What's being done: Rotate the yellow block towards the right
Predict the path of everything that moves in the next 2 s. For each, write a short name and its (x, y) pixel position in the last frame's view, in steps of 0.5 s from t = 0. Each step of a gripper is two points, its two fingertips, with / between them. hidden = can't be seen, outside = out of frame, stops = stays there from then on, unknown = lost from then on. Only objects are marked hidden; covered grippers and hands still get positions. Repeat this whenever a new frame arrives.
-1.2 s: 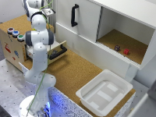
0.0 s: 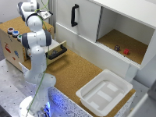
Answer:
gripper: (38, 25)/(32, 28) (39, 25)/(33, 29) (38, 26)/(36, 28) (38, 25)/(36, 26) (39, 26)/(36, 26)

